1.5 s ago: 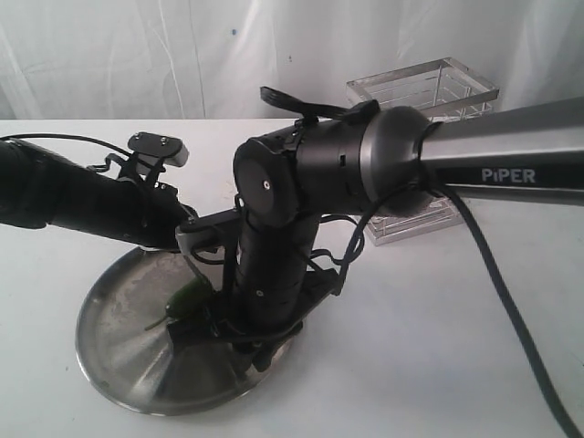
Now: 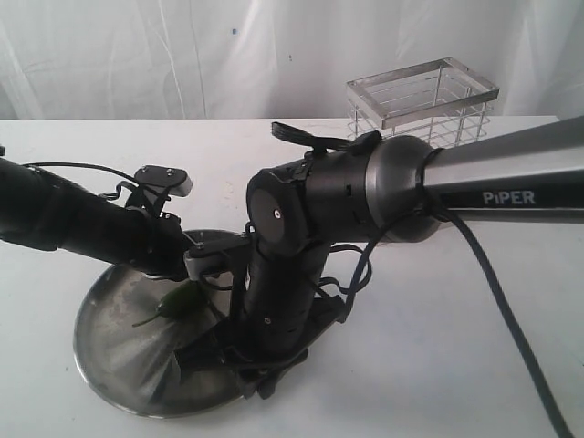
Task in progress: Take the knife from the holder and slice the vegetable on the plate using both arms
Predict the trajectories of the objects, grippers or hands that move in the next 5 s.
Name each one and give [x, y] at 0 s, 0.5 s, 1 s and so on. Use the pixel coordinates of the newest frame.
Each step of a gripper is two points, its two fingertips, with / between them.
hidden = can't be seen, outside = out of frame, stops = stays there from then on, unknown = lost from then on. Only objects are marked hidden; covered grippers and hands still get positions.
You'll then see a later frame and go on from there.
black knife: [227, 326] [230, 330] [233, 333] [234, 336] [235, 337] [238, 343] [250, 366] [253, 369] [242, 319] [234, 312] [232, 314]
small green cucumber: [182, 301] [184, 302] [186, 303] [189, 304] [191, 305] [191, 308] [194, 319] [195, 322] stops
robot's left gripper: [205, 264]/[207, 265] [205, 241]/[207, 241] [192, 260]/[194, 259] [190, 264]/[193, 263] [200, 258]/[203, 258] [202, 281]/[205, 280] [212, 304]/[214, 303] [216, 304]/[218, 302] [167, 205]/[169, 204] [115, 176]/[118, 176] [20, 250]/[23, 250]
robot's right gripper: [243, 396]/[261, 388] [243, 396]/[260, 388] [246, 400]/[264, 392] [255, 413]/[273, 405] [252, 412]/[270, 404] [254, 417]/[272, 409] outside outside [251, 366]/[268, 358] [267, 307]/[289, 292] [425, 251]/[425, 251]

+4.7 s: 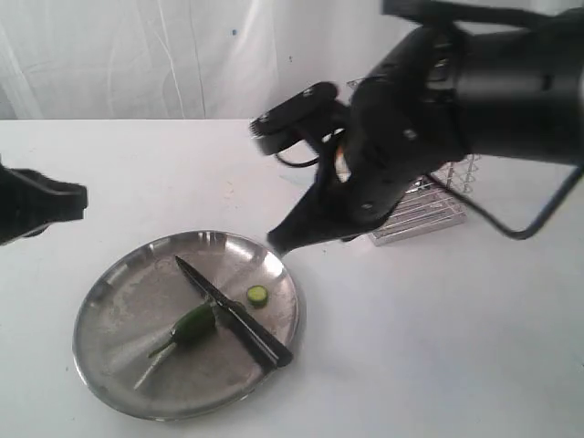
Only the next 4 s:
robot's left gripper: [75, 195]/[79, 194] [17, 252]/[20, 251] [18, 252]/[21, 252] [14, 250]/[17, 249] [12, 249]/[15, 248] outside outside outside outside
robot's right gripper: [333, 232]/[335, 231] [453, 256]/[453, 256] outside outside outside stops

